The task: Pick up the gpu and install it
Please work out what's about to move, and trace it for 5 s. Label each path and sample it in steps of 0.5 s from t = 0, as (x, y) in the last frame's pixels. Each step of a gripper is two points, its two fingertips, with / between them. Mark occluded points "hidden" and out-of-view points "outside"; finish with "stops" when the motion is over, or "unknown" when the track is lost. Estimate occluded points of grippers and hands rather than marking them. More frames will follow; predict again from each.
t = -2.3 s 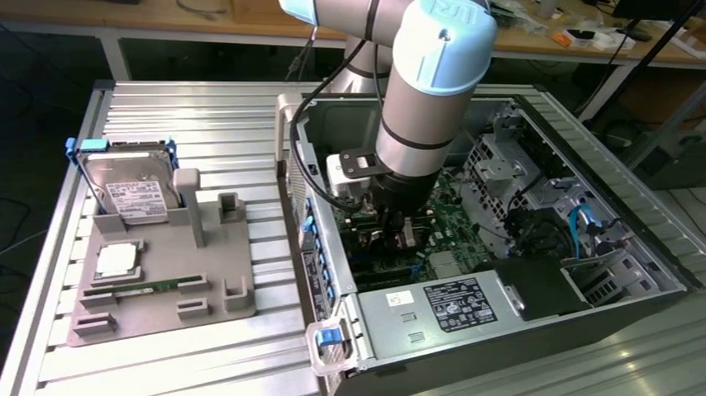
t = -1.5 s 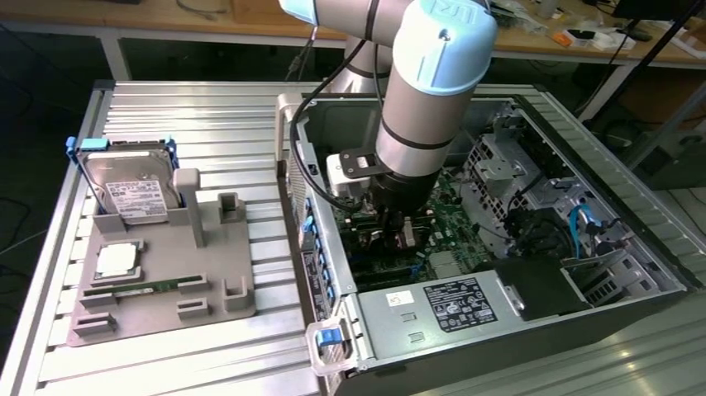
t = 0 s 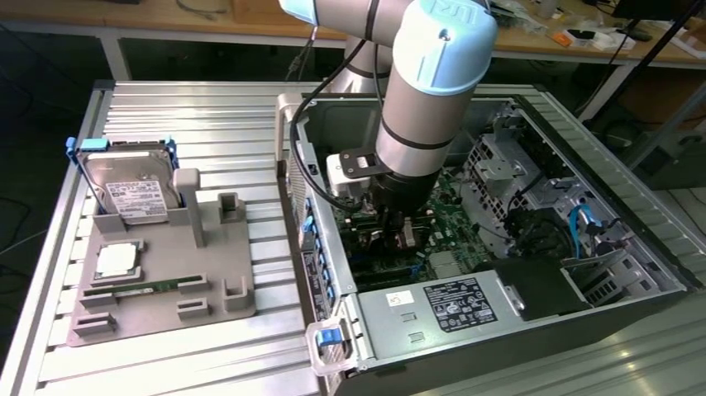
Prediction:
gripper: (382, 232)/(385, 242) (382, 232)/(385, 242) (382, 232)/(385, 242) (382, 232)/(385, 242) (382, 232)/(385, 242) (381, 230)/(385, 244) (381, 230)/(385, 244) (381, 230)/(385, 244) (381, 227)/(387, 245) (383, 221)/(389, 240) (385, 215)/(391, 234)

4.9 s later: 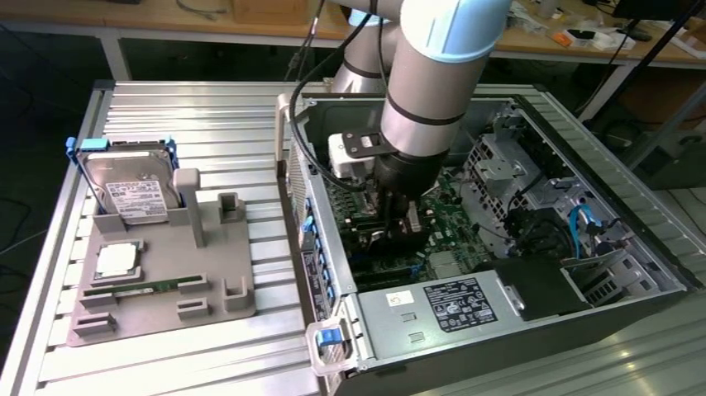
gripper: (384, 217)/(390, 235) (386, 212)/(392, 230) (388, 219)/(389, 223) (389, 221)/(389, 221) (389, 221)/(389, 221) (389, 221)/(389, 221) (387, 221)/(387, 221) (378, 222)/(378, 222) (372, 224)/(372, 224) stops

